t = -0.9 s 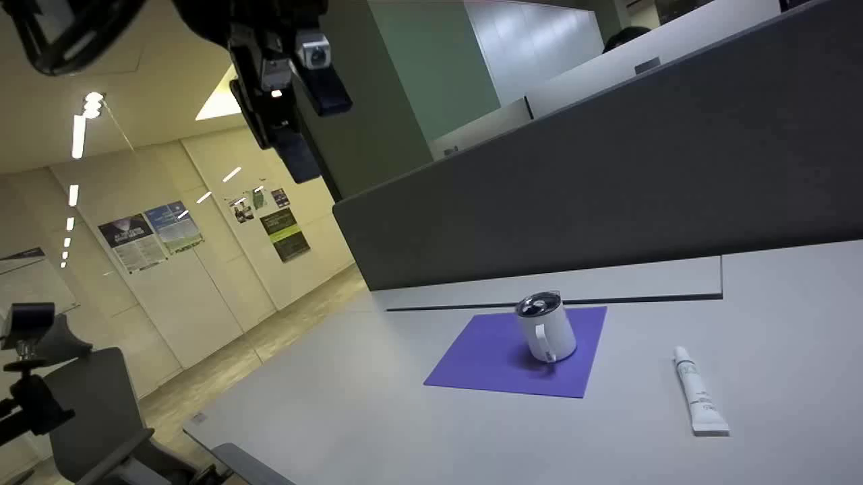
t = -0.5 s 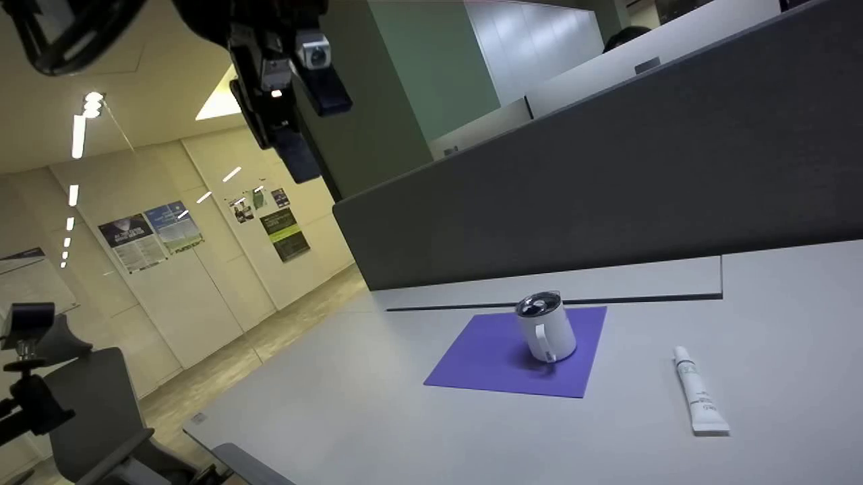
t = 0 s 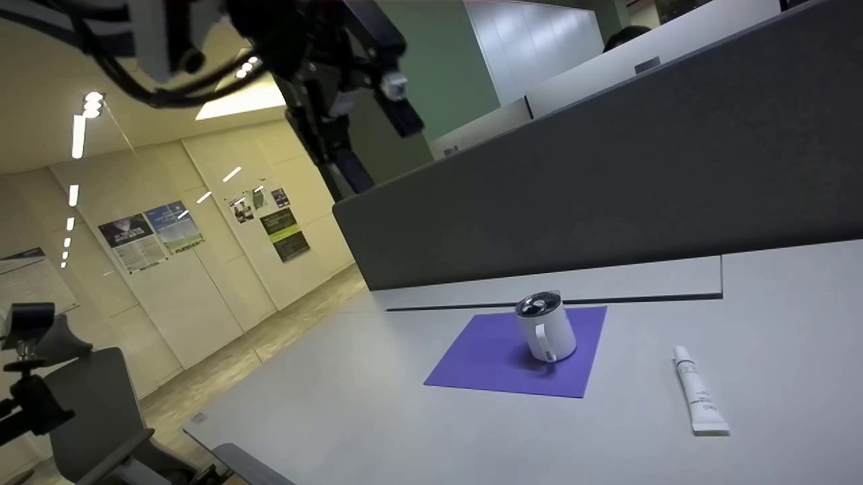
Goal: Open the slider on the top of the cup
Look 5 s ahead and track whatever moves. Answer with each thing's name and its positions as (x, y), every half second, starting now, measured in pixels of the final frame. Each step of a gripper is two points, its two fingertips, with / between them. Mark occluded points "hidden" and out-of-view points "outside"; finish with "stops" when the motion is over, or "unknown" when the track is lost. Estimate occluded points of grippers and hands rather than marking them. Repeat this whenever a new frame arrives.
black two-finger gripper: (364, 189)/(411, 132) (455, 237)/(485, 219) (495, 261)/(502, 258) (516, 258)/(522, 255) (519, 260)/(525, 257) (520, 279)/(526, 276) (523, 294)/(528, 291) (525, 307)/(531, 304) (529, 309)/(534, 306) (532, 307)/(537, 304) (528, 286)/(534, 283)

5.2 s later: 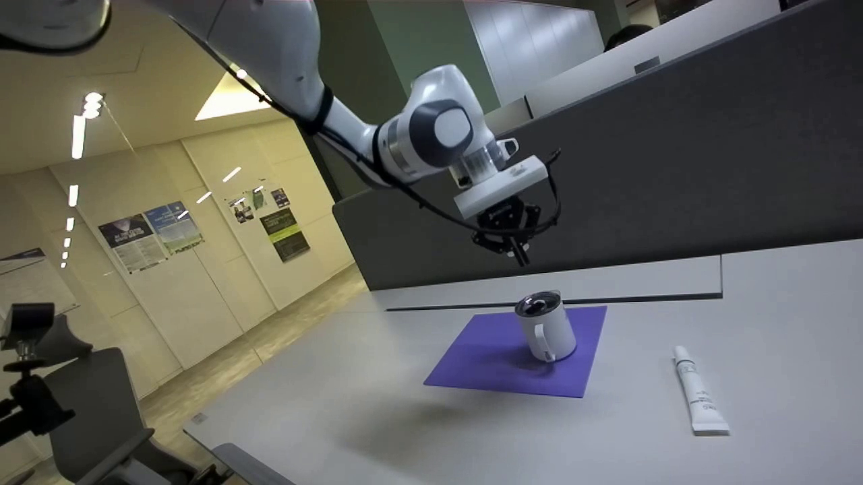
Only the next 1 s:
black two-finger gripper: (522, 265)/(529, 263) (513, 226)/(546, 211) (495, 225)/(549, 201)

